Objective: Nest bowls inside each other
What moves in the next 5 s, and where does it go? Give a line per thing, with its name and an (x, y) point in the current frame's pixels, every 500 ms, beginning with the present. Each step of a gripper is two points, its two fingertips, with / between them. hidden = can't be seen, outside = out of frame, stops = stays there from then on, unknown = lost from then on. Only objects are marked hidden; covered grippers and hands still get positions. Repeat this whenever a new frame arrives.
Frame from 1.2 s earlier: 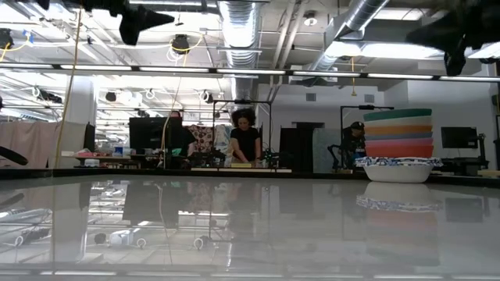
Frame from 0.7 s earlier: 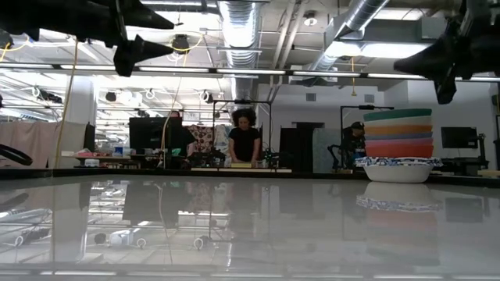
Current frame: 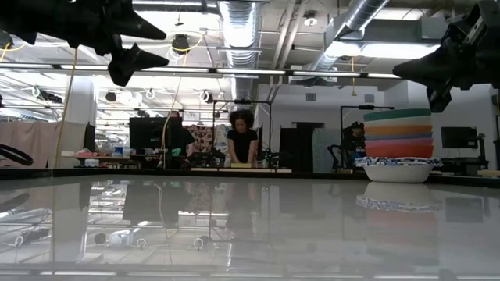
robot's left gripper: (168, 60)/(165, 37) (147, 30)/outside (126, 39)/(116, 12) (132, 66)/(121, 39) (130, 80)/(120, 52) (120, 66)/(98, 37) (115, 81)/(93, 52) (118, 85)/(99, 58) stops

